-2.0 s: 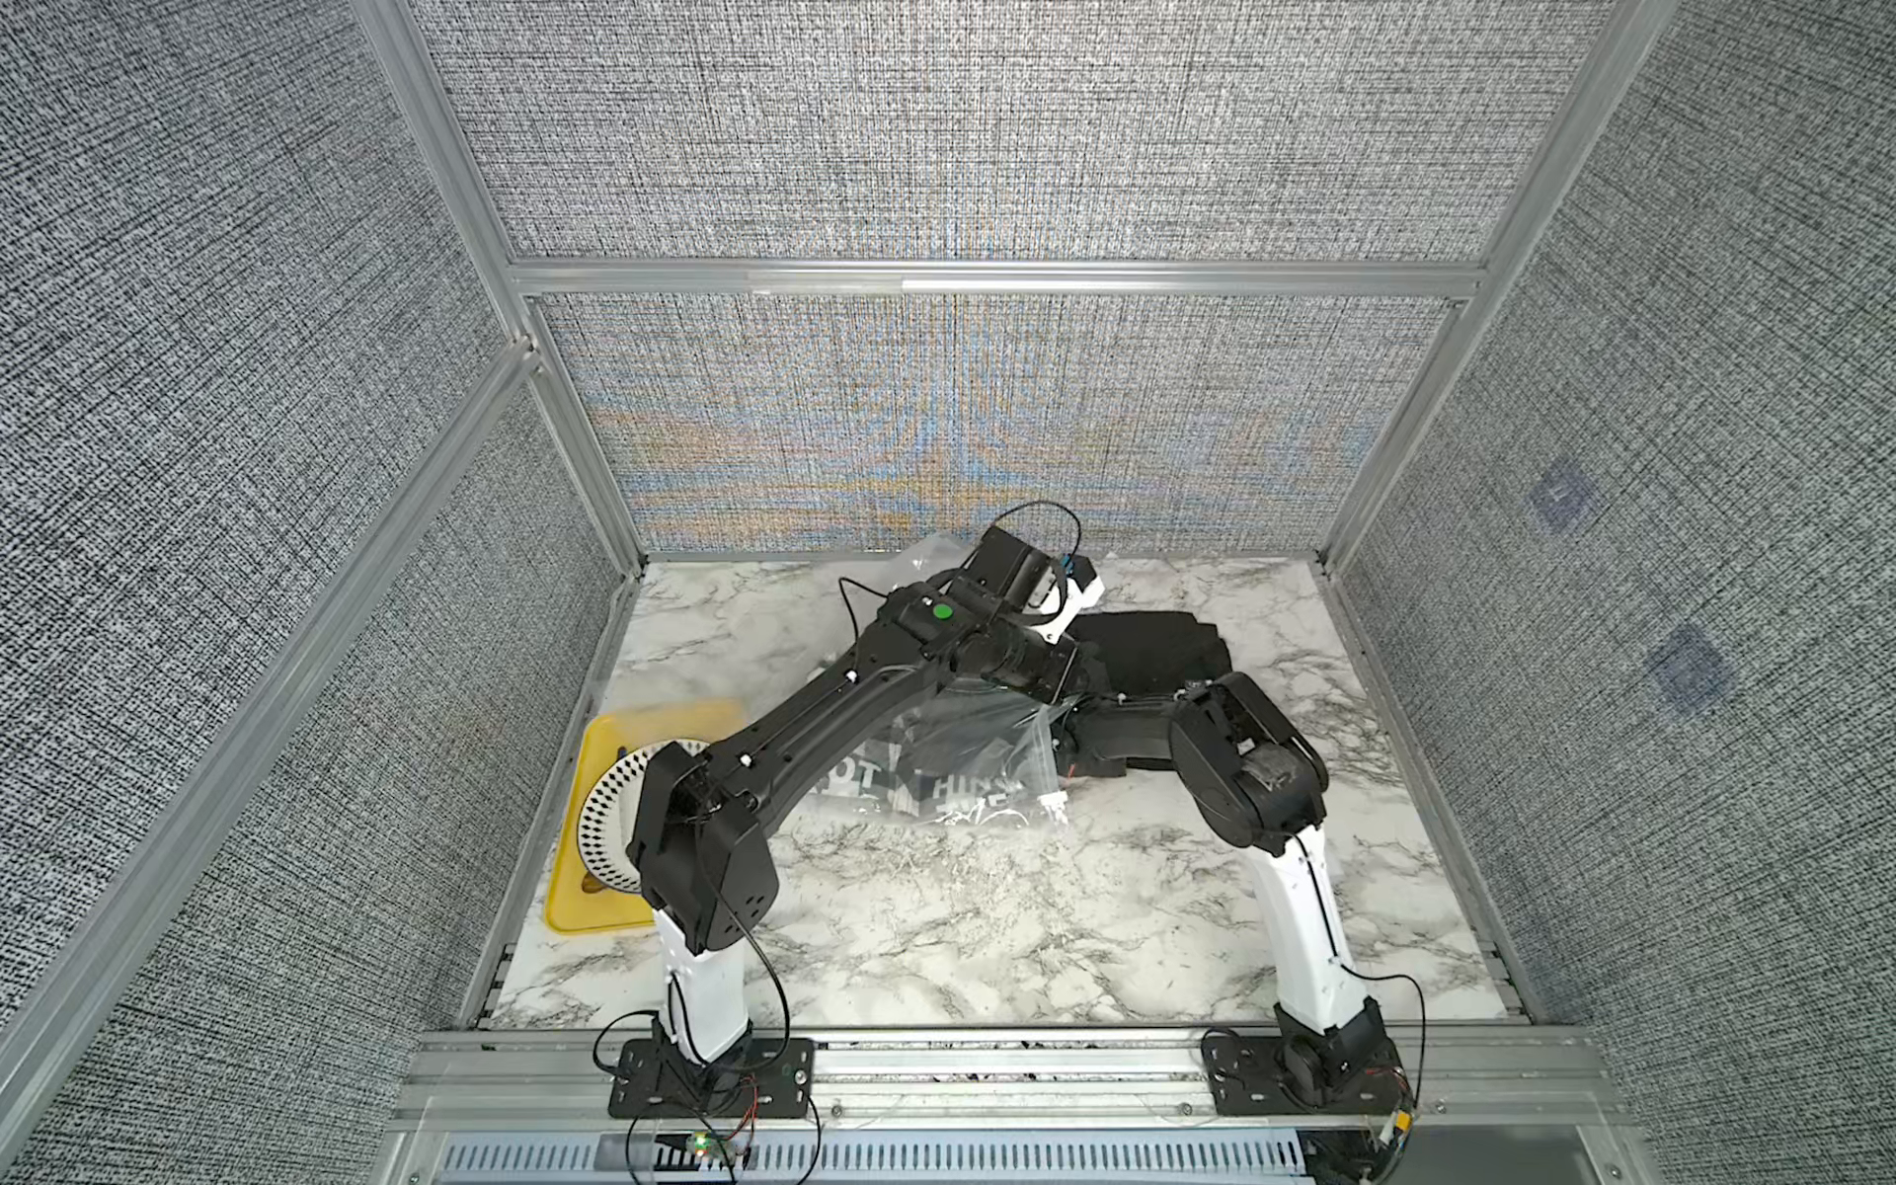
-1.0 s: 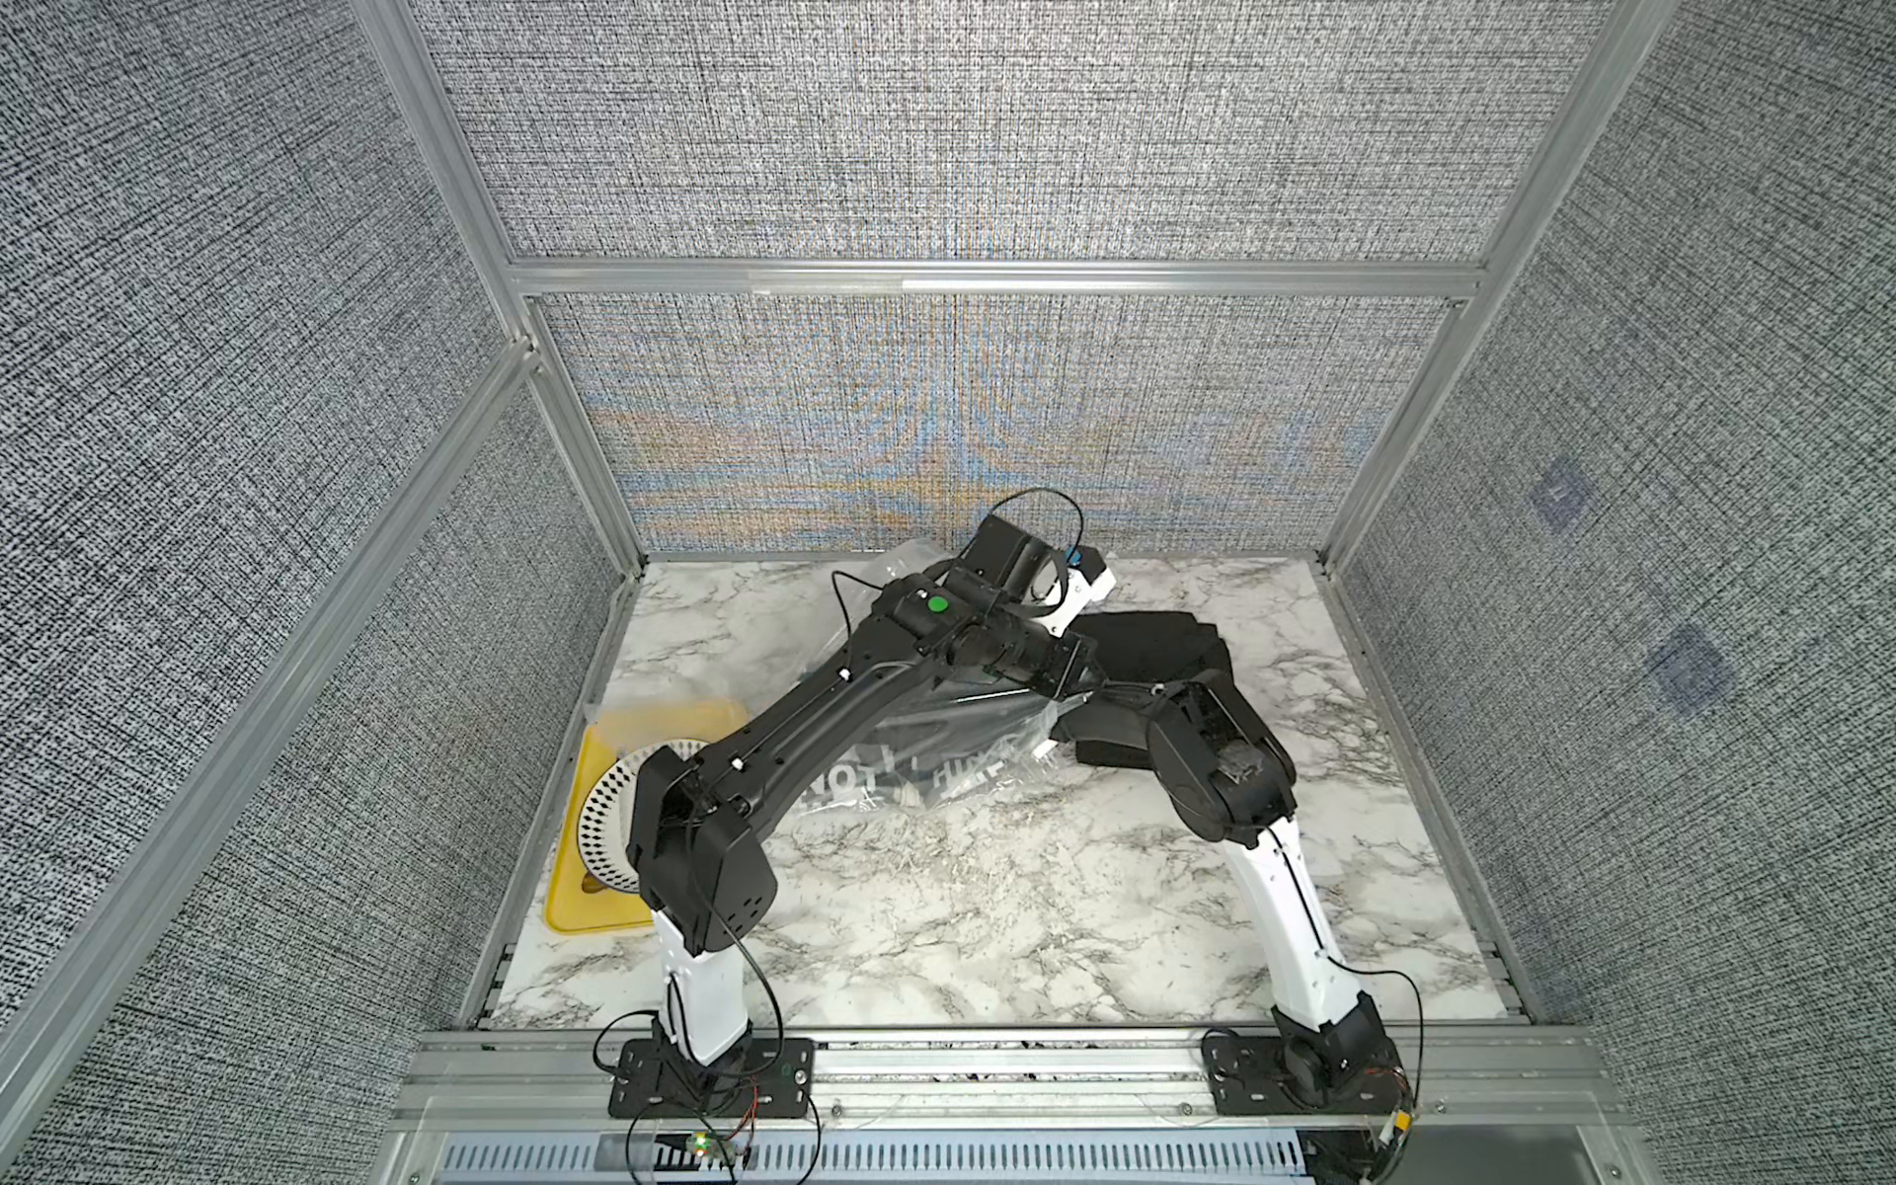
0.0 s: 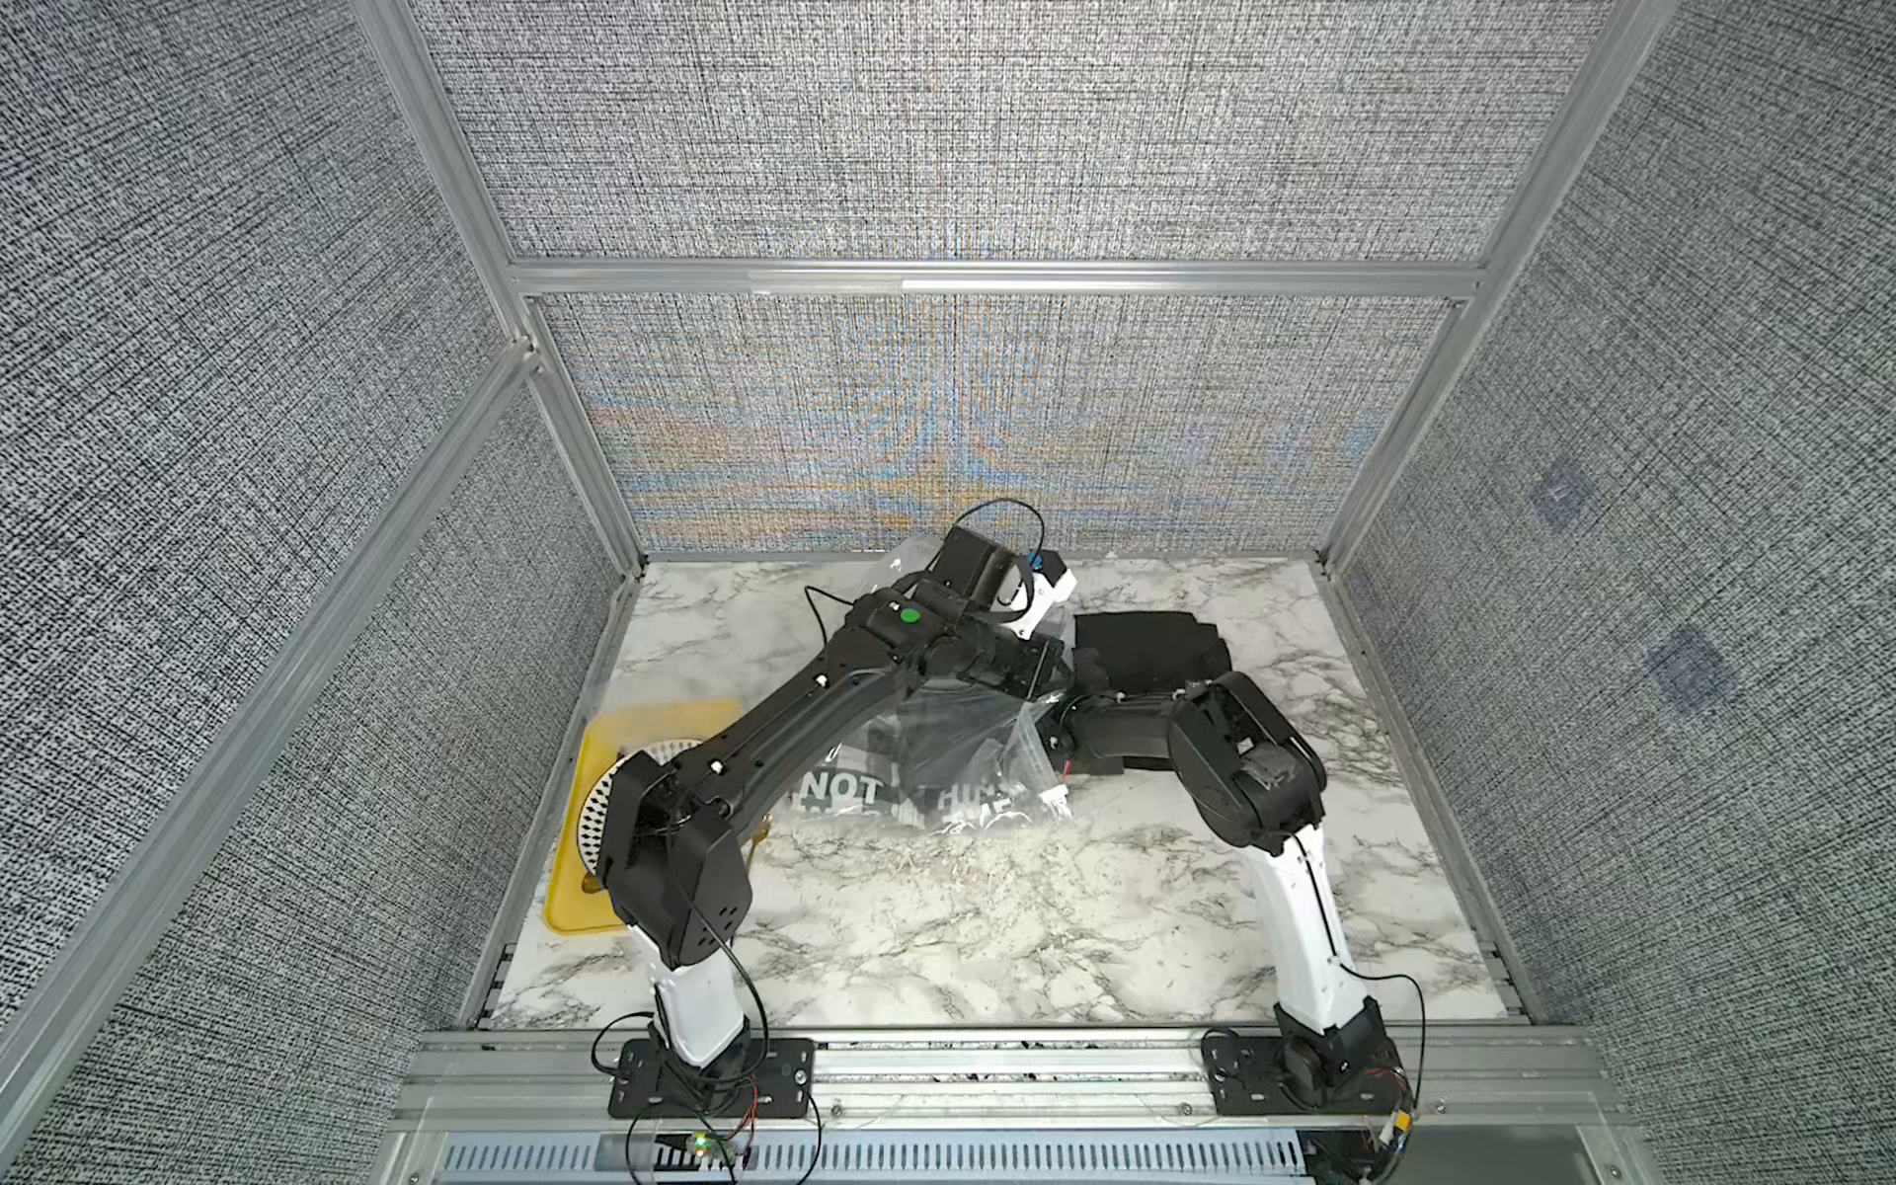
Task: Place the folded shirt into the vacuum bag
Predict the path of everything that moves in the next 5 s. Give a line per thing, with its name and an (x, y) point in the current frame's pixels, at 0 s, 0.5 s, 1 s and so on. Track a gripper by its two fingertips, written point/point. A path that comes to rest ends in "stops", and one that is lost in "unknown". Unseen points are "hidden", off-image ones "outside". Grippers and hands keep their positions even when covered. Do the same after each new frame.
dark grey folded shirt: (966, 729) (984, 732) (1030, 742) (1066, 751) (1064, 757) (1051, 764) (1038, 766) stops
robot's left gripper: (1069, 678)/(1070, 679) (1031, 641)/(1032, 641) (1039, 669)/(1040, 669) (1039, 674)/(1041, 674) (1069, 696)/(1069, 696) (1085, 711)/(1087, 712) (1089, 710)/(1090, 710) (1089, 712)/(1090, 712) (1089, 716)/(1090, 717) (1084, 703)/(1085, 703) (1076, 675)/(1078, 676)
robot's right gripper: (923, 674)/(936, 695) (959, 713)/(990, 730) (1015, 704)/(1061, 724) (1116, 713)/(1163, 739) (1123, 797)/(1154, 831) (1113, 777)/(1115, 780) (1053, 823)/(1054, 825) (1056, 811)/(1056, 812) (1038, 838)/(1044, 842) (1074, 744)/(1114, 746) (1004, 727)/(1022, 721)

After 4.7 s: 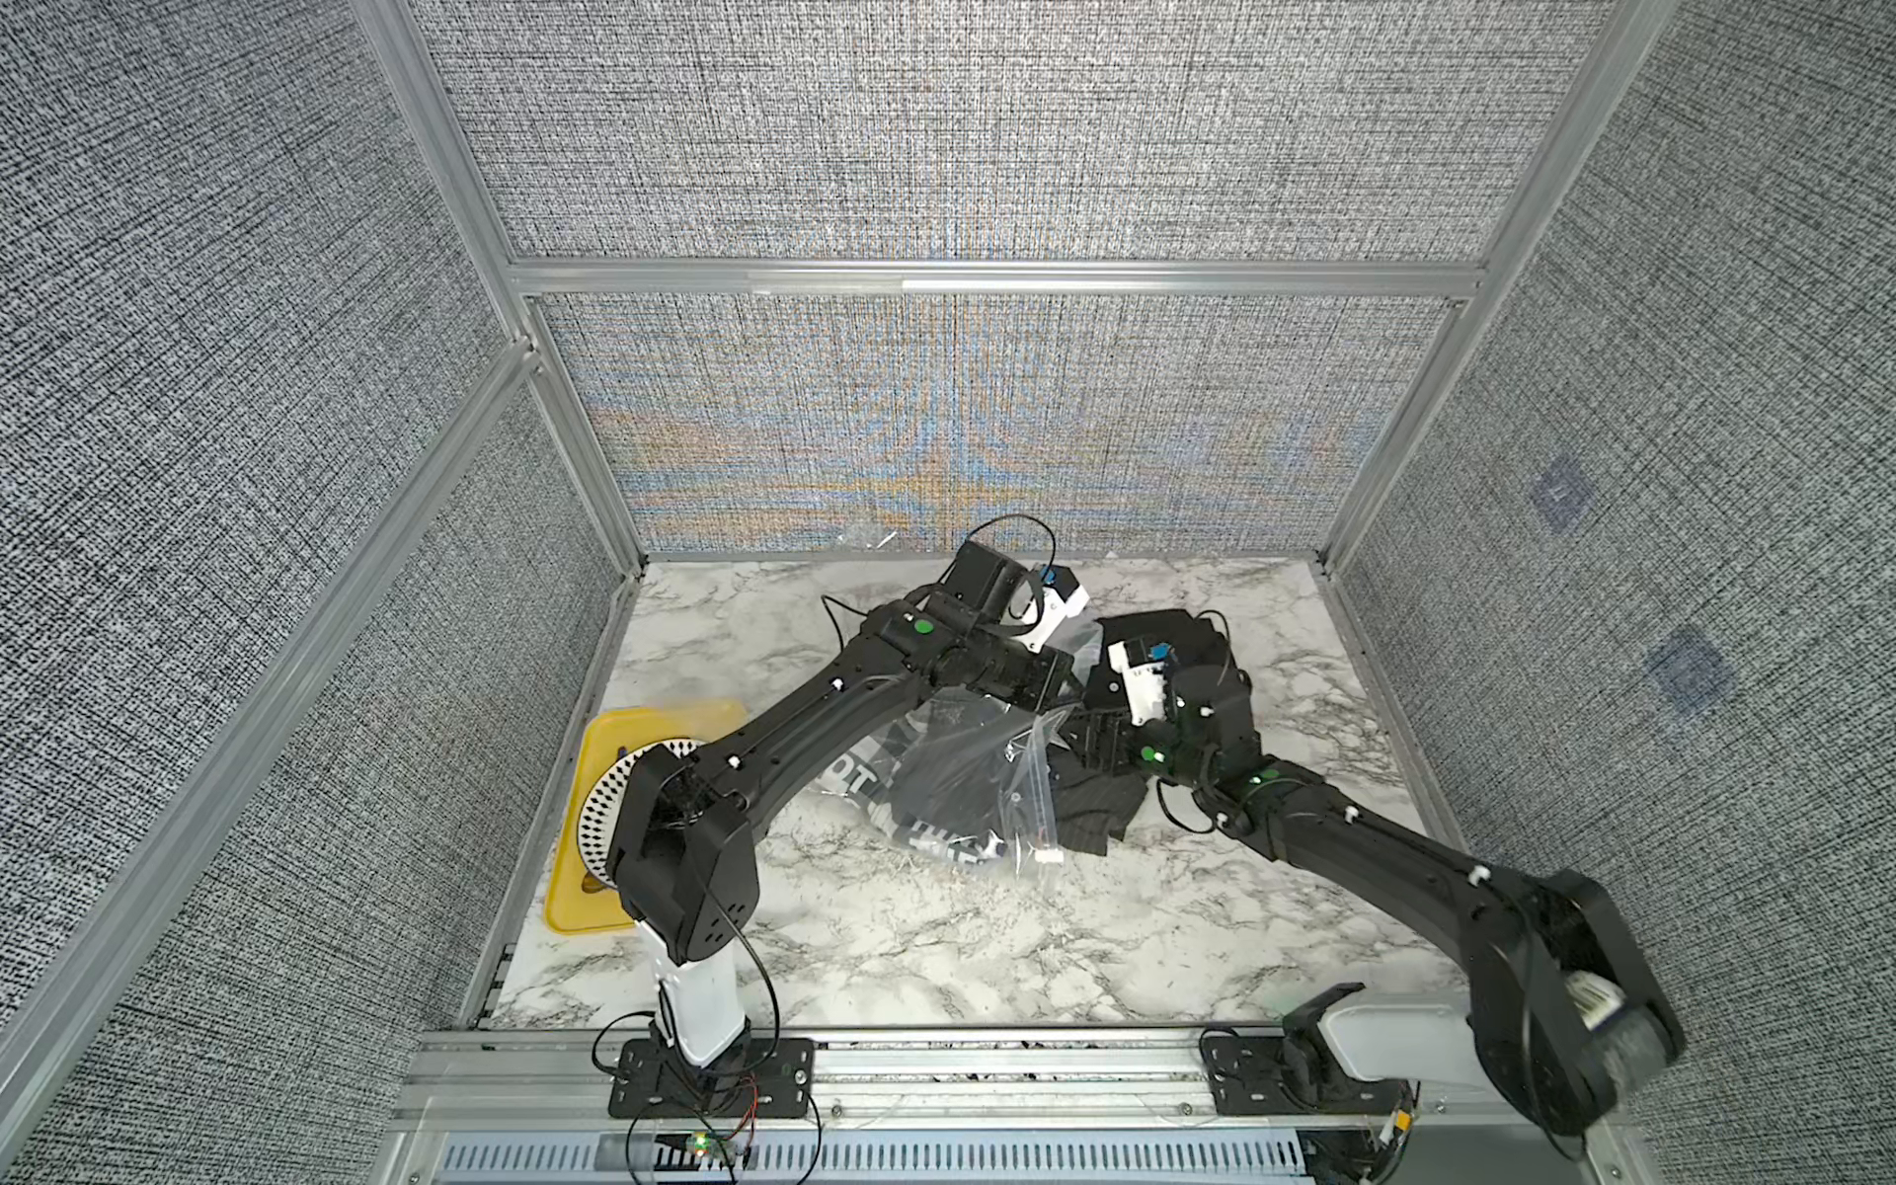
dark grey folded shirt: (1037, 770) (1030, 764) (1024, 757) (1020, 748) (1019, 748) (1016, 742) (1002, 736) (985, 731) (979, 727) stops
clear vacuum bag with lettered plaid garment: (895, 702) (888, 700) (888, 695) (889, 685) (889, 683) (891, 681) (901, 678) (910, 675) stops
robot's left gripper: (1081, 693)/(1082, 694) (1072, 670)/(1073, 670) (1060, 677)/(1061, 677) (1055, 661)/(1057, 662) (1056, 677)/(1057, 678) (1071, 669)/(1073, 670) (1093, 694)/(1094, 694) (1107, 709)/(1109, 710) (1111, 719)/(1113, 720) (1054, 653)/(1055, 653) (1031, 633)/(1033, 633)
robot's right gripper: (1054, 723)/(1089, 717) (962, 717)/(976, 712) (953, 751)/(969, 747) (939, 686)/(967, 679) (938, 686)/(972, 678) (954, 674)/(957, 673) (929, 645)/(930, 645) (928, 625)/(929, 627) (930, 616)/(931, 619) (932, 658)/(951, 675) (955, 701)/(987, 711)

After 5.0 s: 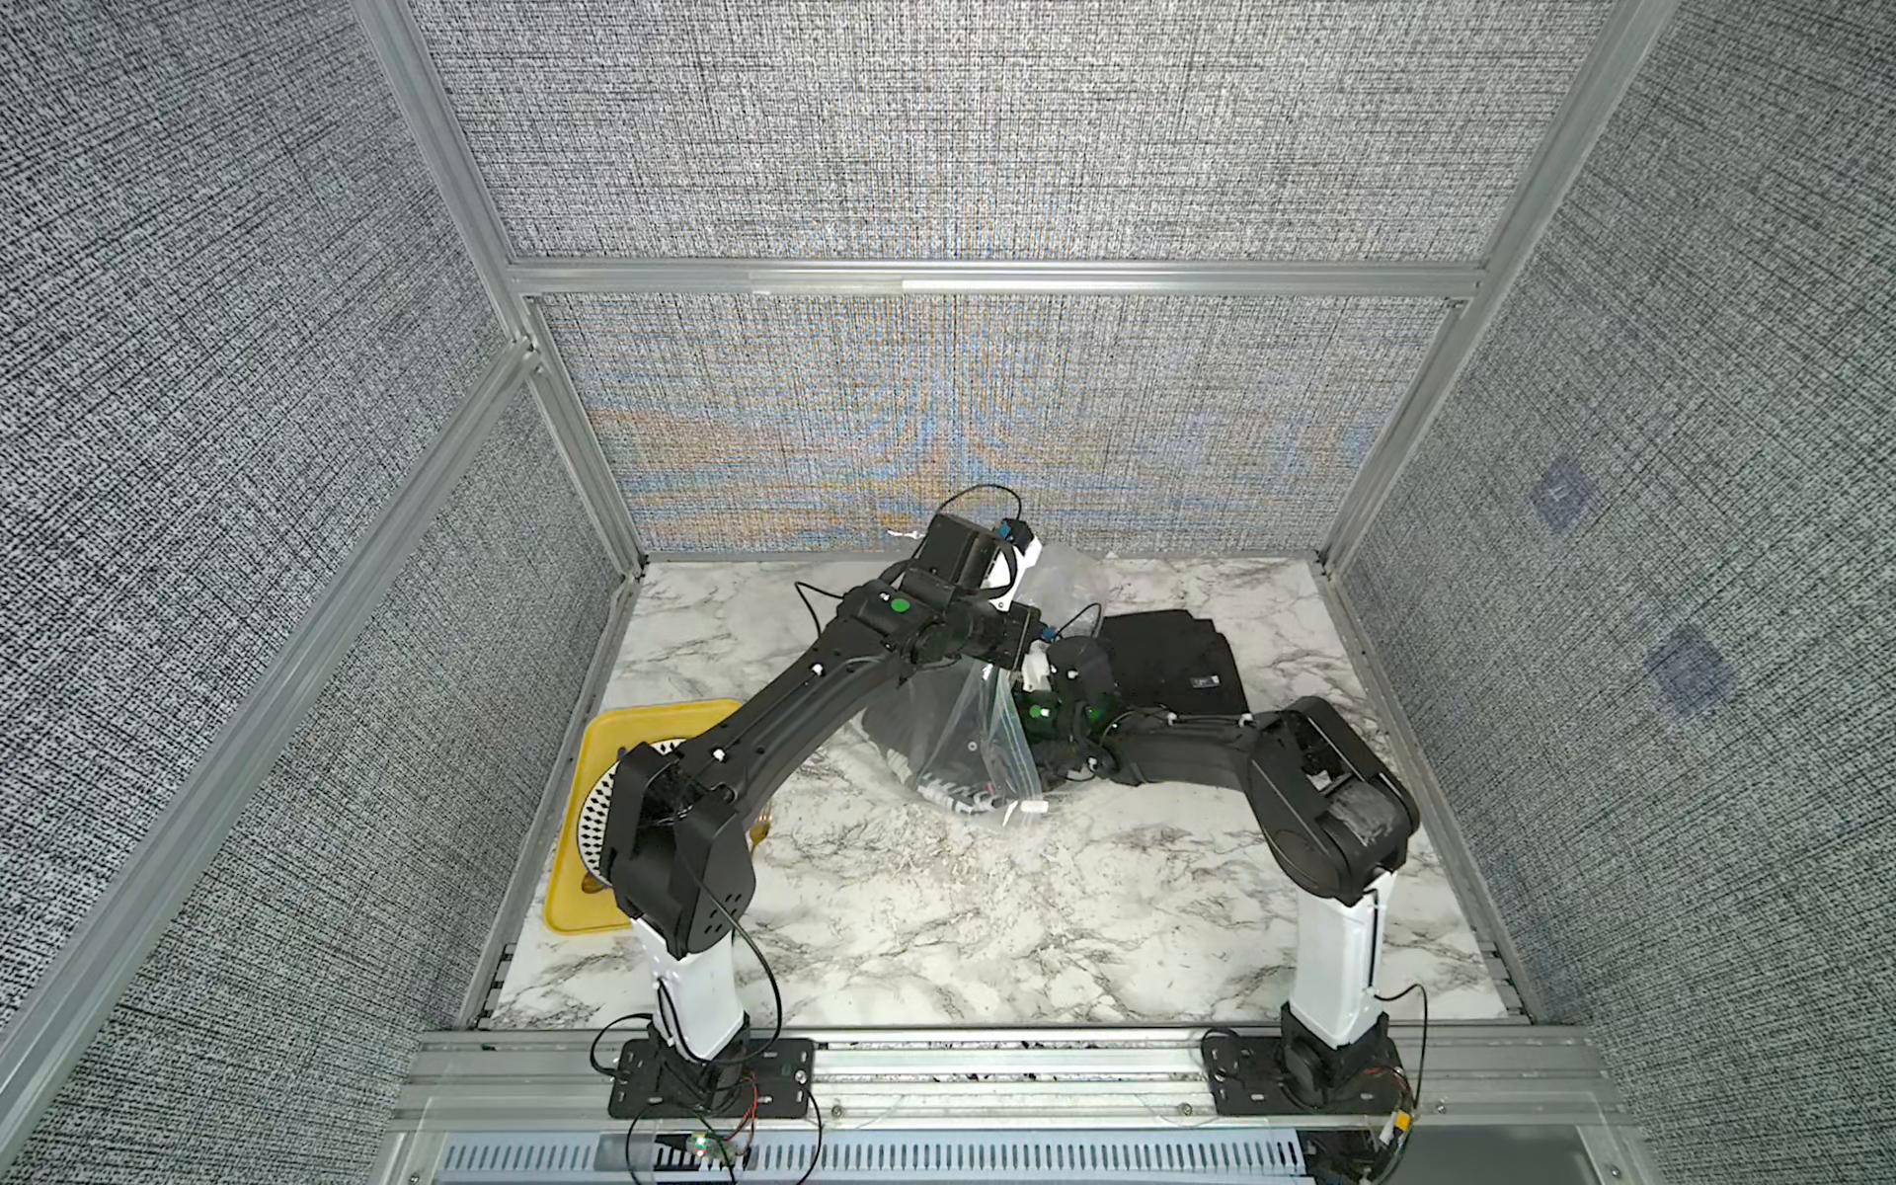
dark grey folded shirt: (972, 714) (986, 714) (992, 719) (980, 718) (964, 705) (954, 696) (955, 704) (945, 688) (945, 678) stops
robot's left gripper: (1031, 632)/(1033, 633) (1032, 647)/(1033, 648) (1072, 689)/(1074, 690) (1090, 711)/(1091, 711) (1084, 714)/(1085, 714) (1081, 722)/(1082, 722) (1087, 716)/(1088, 716) (1098, 693)/(1100, 694) (1078, 690)/(1086, 694) (927, 775)/(1000, 794) (882, 850)/(932, 829)
robot's right gripper: (951, 697)/(984, 707) (1007, 709)/(1044, 721) (1044, 758)/(1079, 777) (1023, 774)/(1047, 789) (987, 728)/(997, 736) (973, 720)/(982, 732) (989, 768)/(1015, 790) (968, 732)/(973, 736) stops

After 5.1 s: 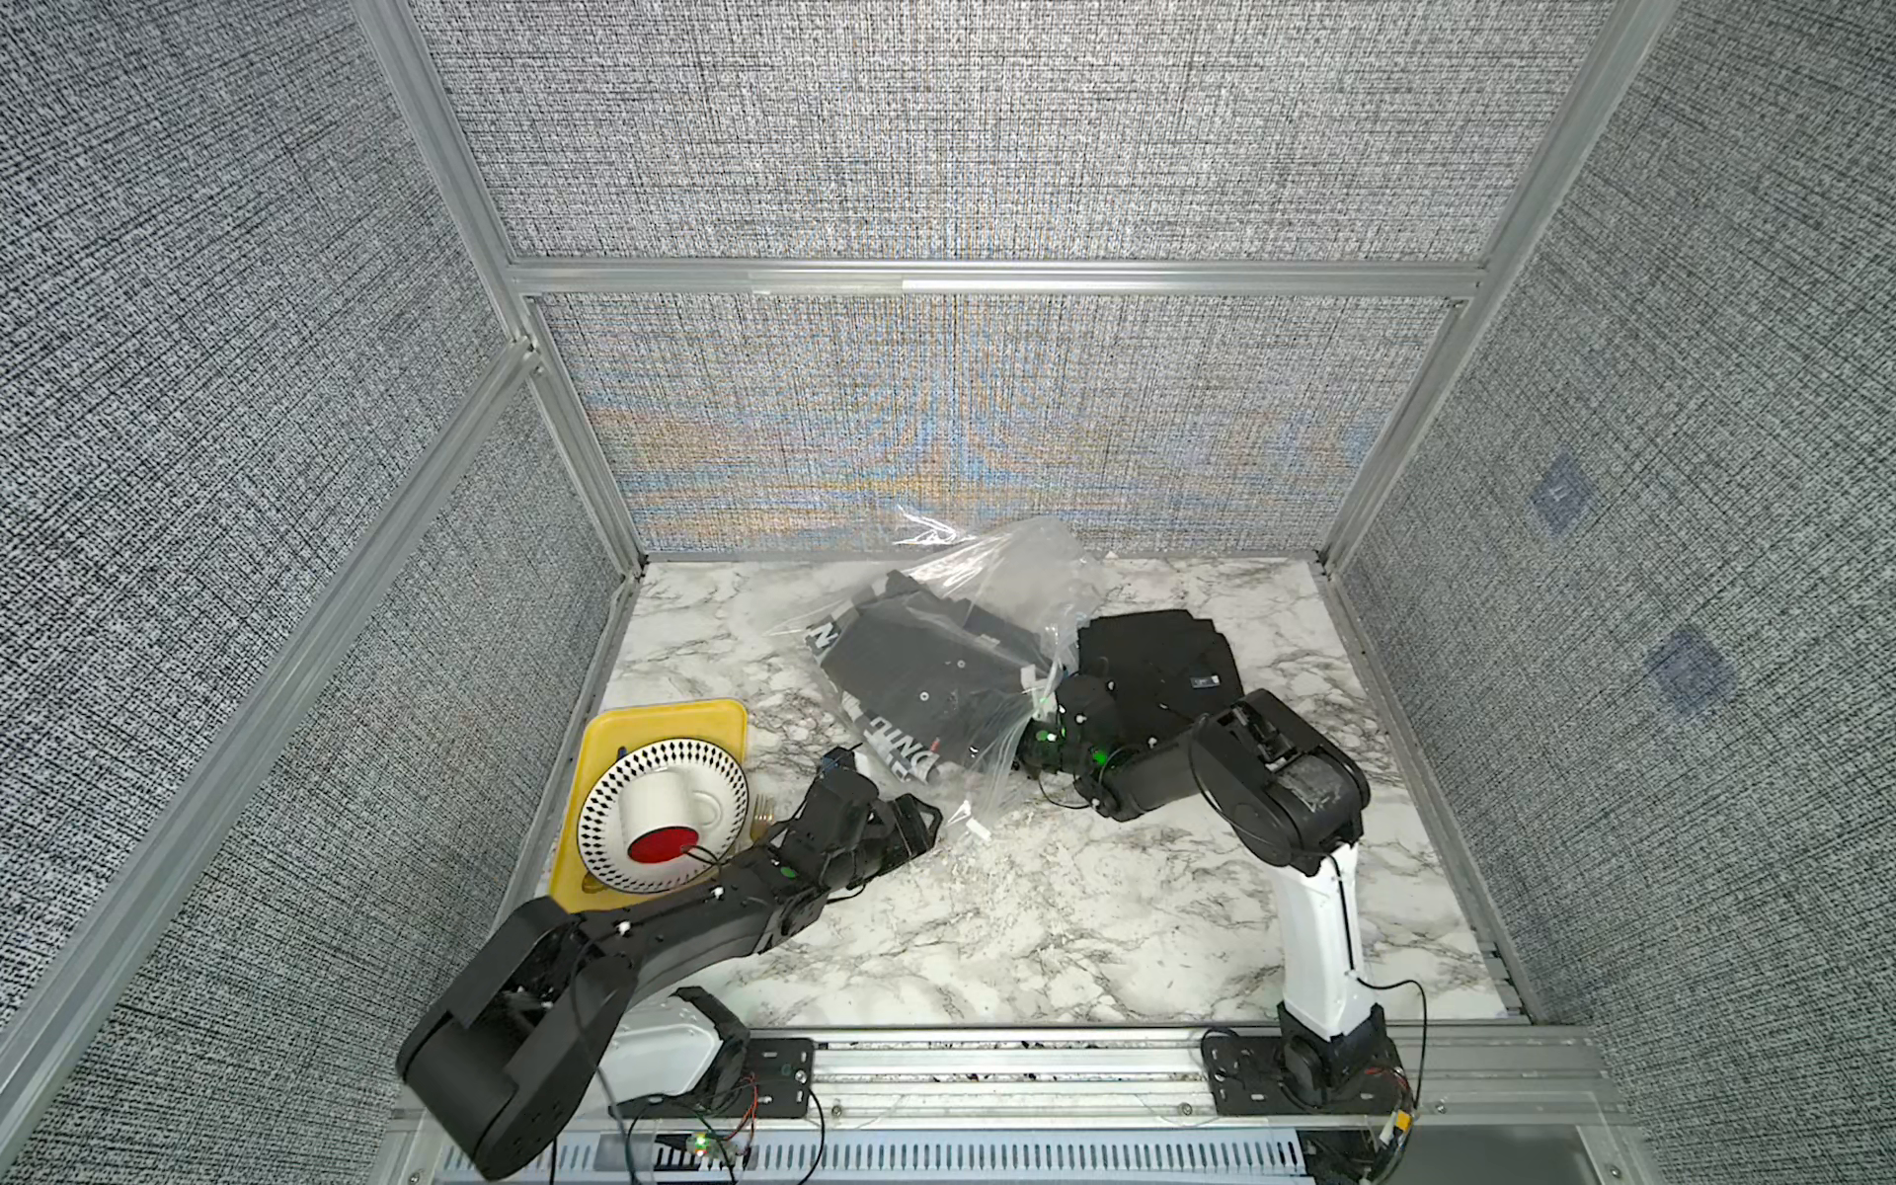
dark grey folded shirt: (942, 670) (938, 668) (923, 663) (895, 658) (879, 658) stops
clear vacuum bag with lettered plaid garment: (921, 652) (919, 650) (905, 647) (875, 643) (851, 643) stops
robot's left gripper: (896, 840)/(939, 817) (930, 807)/(935, 803) (949, 800)/(950, 799) (965, 797)/(966, 796) (975, 802)/(976, 802) (959, 797)/(982, 785) (948, 751)/(999, 751) (996, 704)/(1076, 732) (971, 653)/(1025, 684) (943, 641)/(977, 655) (957, 645)/(959, 646)
robot's right gripper: (965, 726)/(967, 730) (961, 725)/(964, 729) (953, 719)/(955, 723) (909, 688)/(911, 692) (889, 672)/(891, 675) (924, 680)/(936, 692) (973, 703)/(990, 716) (1020, 705)/(1032, 718) (1041, 724)/(1051, 736) (1047, 702)/(1058, 713) (1031, 647)/(1069, 640)

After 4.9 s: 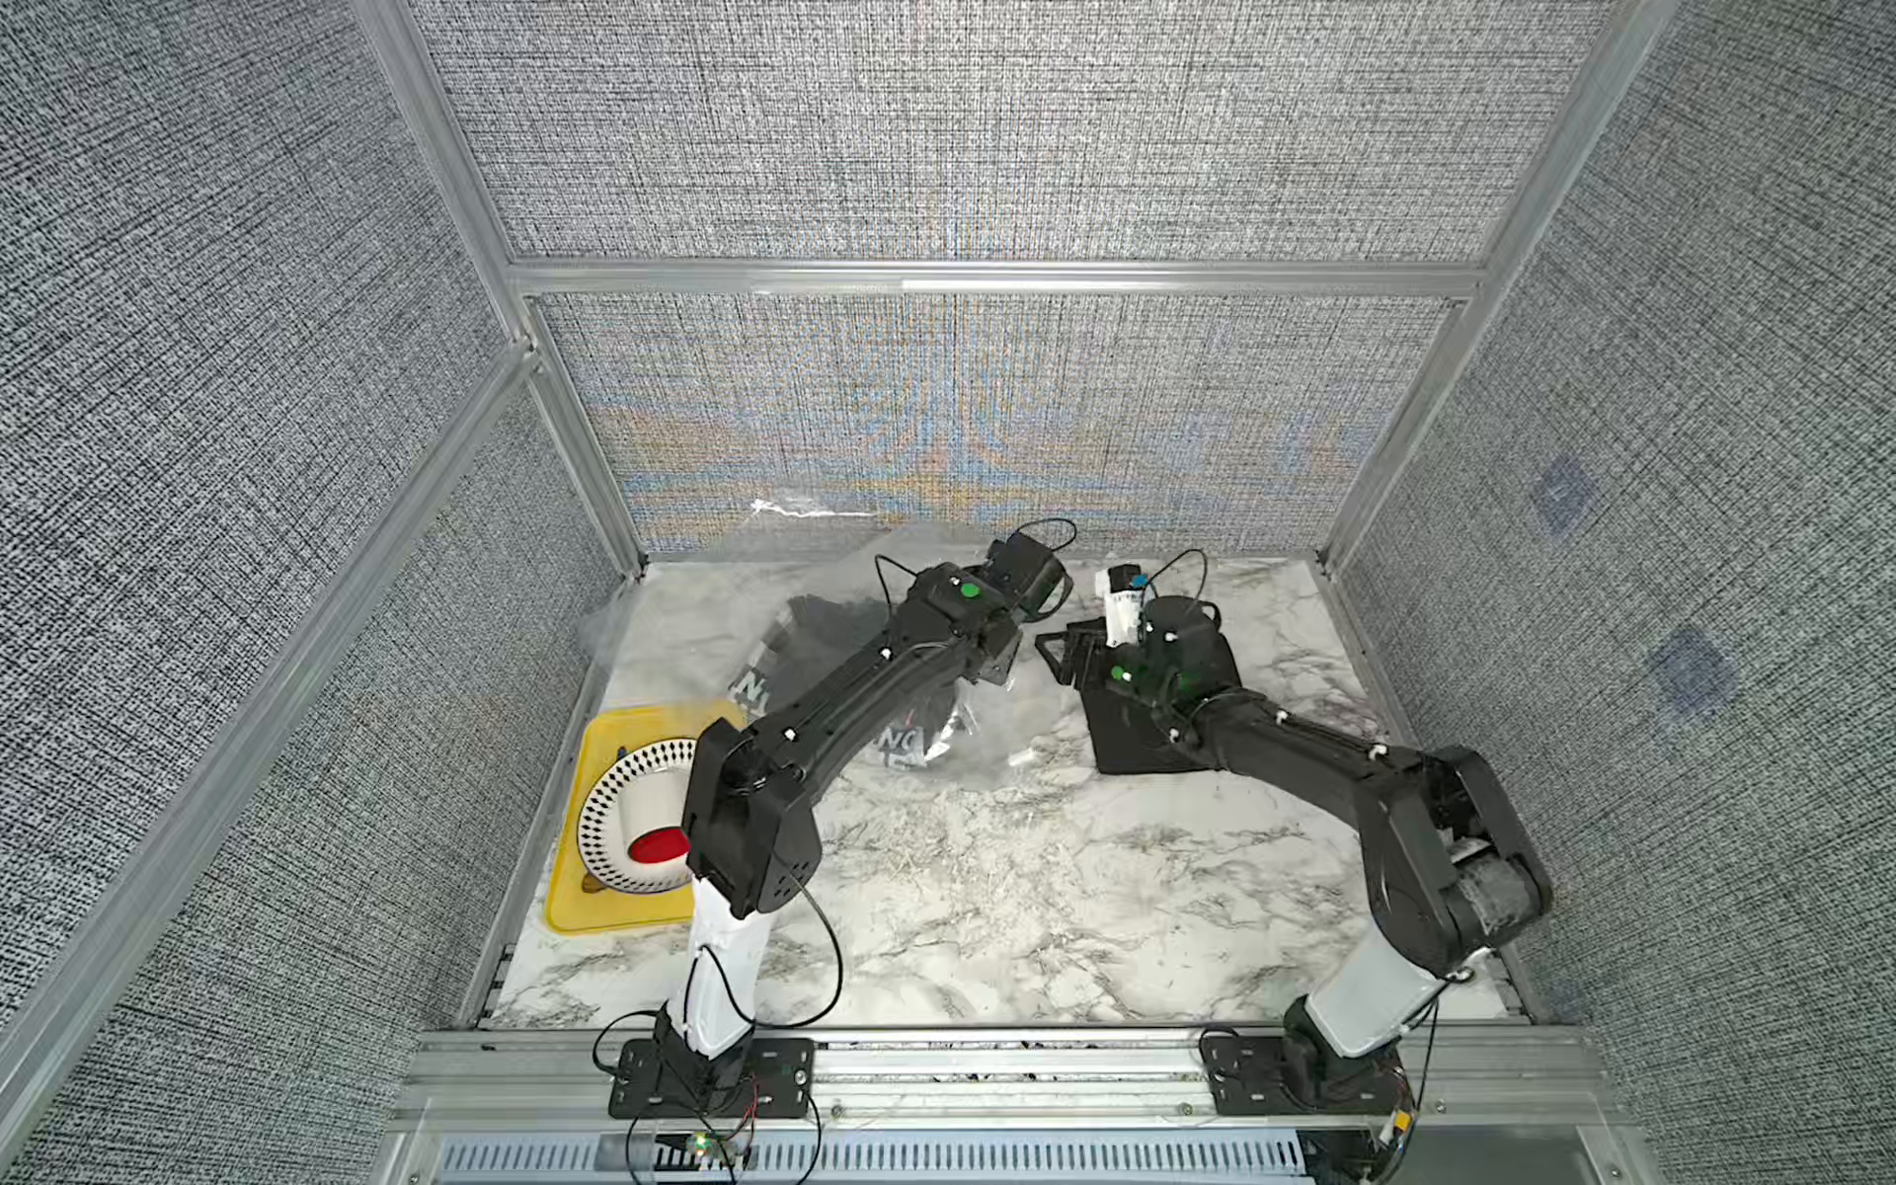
black folded shirt: (1161, 690) (1161, 690) (1161, 690) (1161, 690) (1161, 690) (1161, 690) (1161, 690) (1161, 690) (1185, 708) (1212, 729) (1230, 741)
dark grey folded shirt: (880, 667) (893, 673) (899, 675) (901, 675) (907, 667) (910, 669) (925, 667) stops
clear vacuum bag with lettered plaid garment: (853, 646) (860, 650) (864, 652) (865, 651) (868, 643) (872, 642) (891, 635) stops
robot's left gripper: (958, 646)/(961, 646) (950, 638)/(952, 639) (946, 637)/(948, 638) (951, 637)/(953, 637) (945, 608)/(947, 609) (958, 630)/(960, 631) (1013, 626)/(1015, 627) (975, 616)/(977, 617) stops
robot's right gripper: (1038, 639)/(1073, 638) (1014, 665)/(1052, 646) (1057, 652)/(1058, 652) (1055, 647)/(1086, 638) (1013, 635)/(1054, 616) (1082, 606)/(1084, 606) (1106, 587)/(1118, 591) (1138, 675)/(1165, 687) (1174, 733)/(1200, 751) (1166, 683)/(1199, 696) (1132, 726)/(1164, 735)

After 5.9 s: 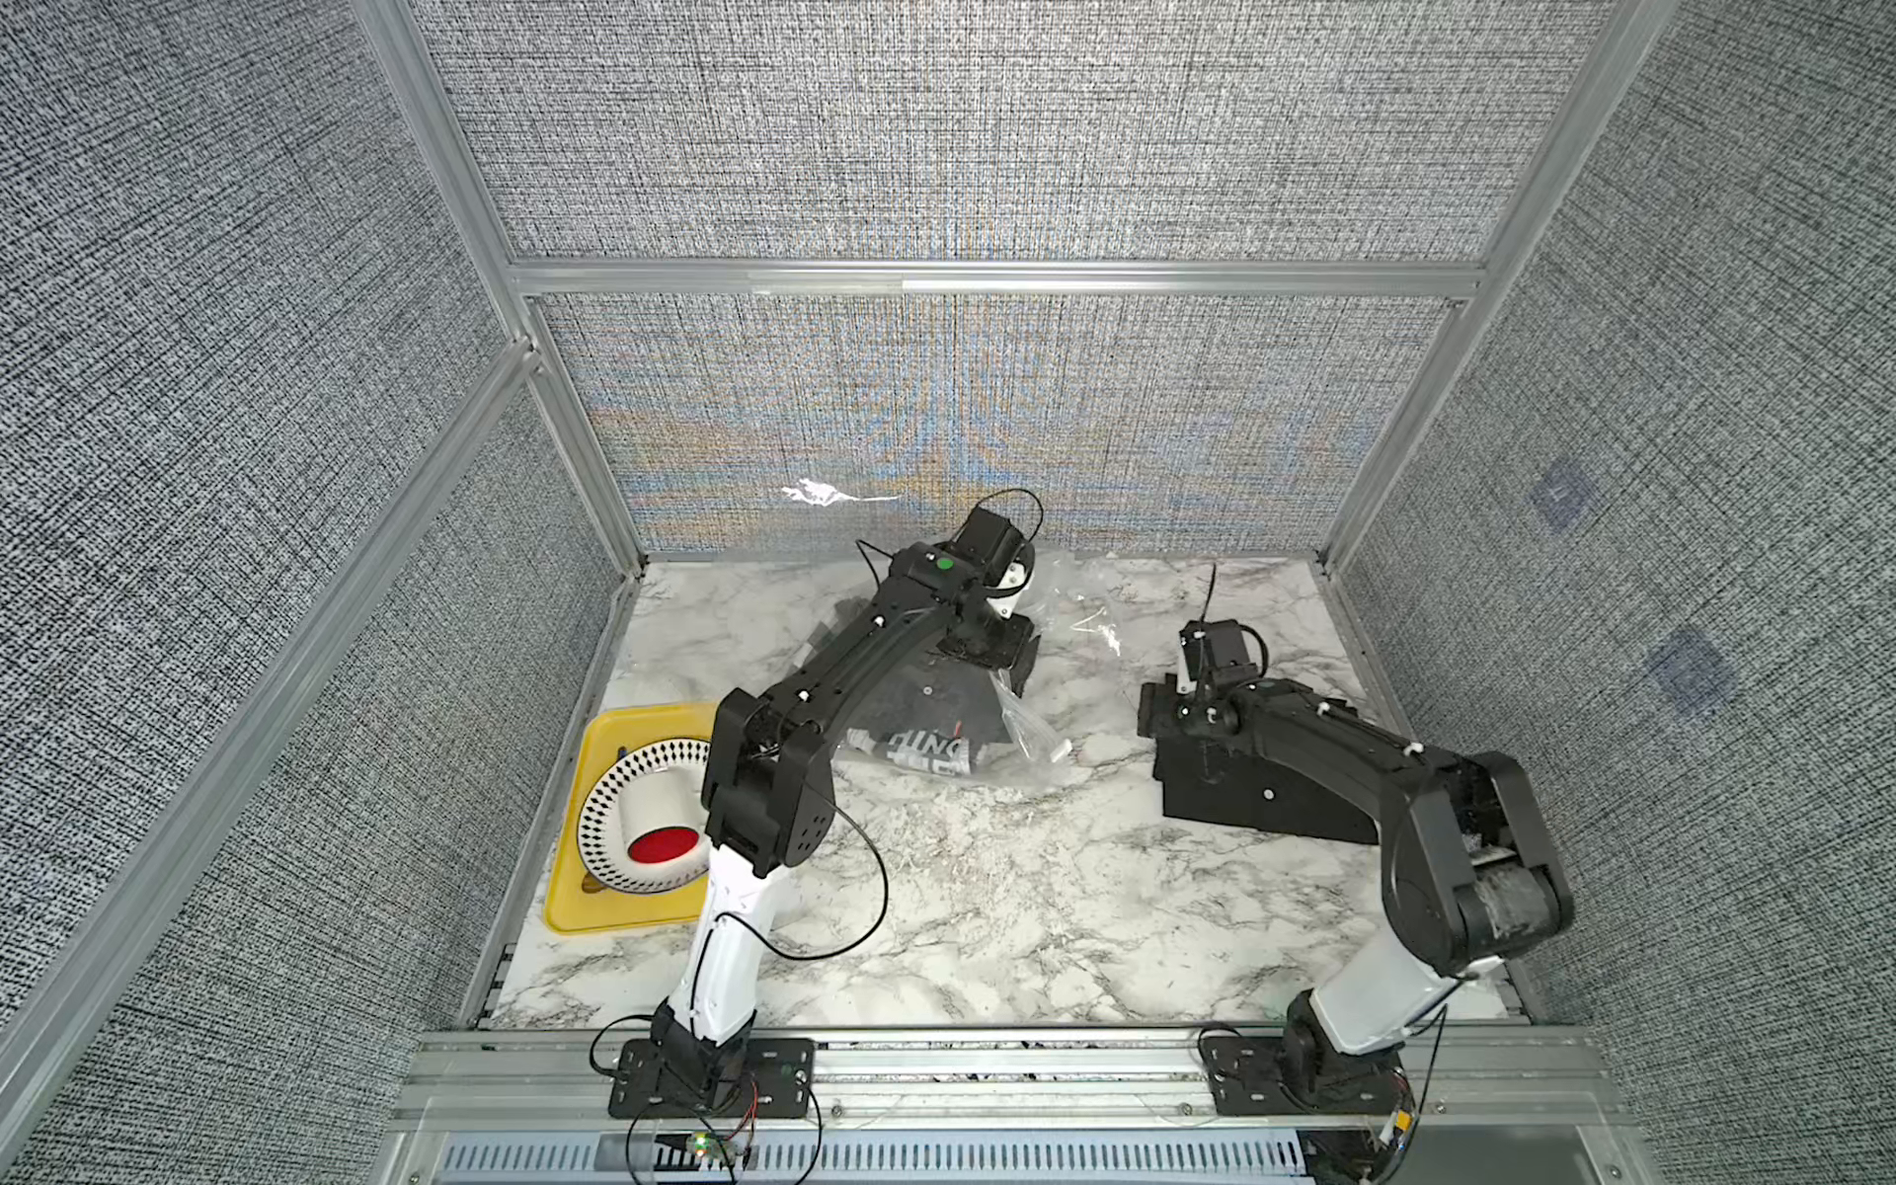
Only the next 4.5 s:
black folded shirt: (1262, 764) (1256, 764) (1260, 766) (1261, 771) (1232, 744) (1168, 710) (1134, 741) stops
dark grey folded shirt: (927, 672) (927, 676) (927, 677) (931, 682) (936, 687) (939, 688) (943, 691) (947, 695) (957, 705) (966, 711)
clear vacuum bag with lettered plaid garment: (904, 643) (904, 646) (904, 650) (907, 657) (913, 664) (915, 666) (919, 671) (921, 680) stops
robot's left gripper: (1007, 658)/(1009, 659) (1007, 665)/(1009, 666) (1006, 667)/(1008, 667) (1018, 688)/(1019, 688) (1042, 696)/(1044, 697) (1045, 701)/(1047, 702) (1057, 691)/(1059, 691) (1074, 717)/(1076, 717) (1084, 709)/(1086, 710) (1093, 694)/(1094, 695)
robot's right gripper: (1143, 712)/(1196, 719) (1145, 725)/(1196, 728) (1178, 726)/(1183, 726) (1186, 746)/(1191, 747) (1197, 714)/(1201, 715) (1180, 669)/(1182, 670) (1082, 712)/(1084, 714) (1066, 692)/(1067, 694) (1065, 653)/(1065, 655) (1037, 674)/(1037, 677)

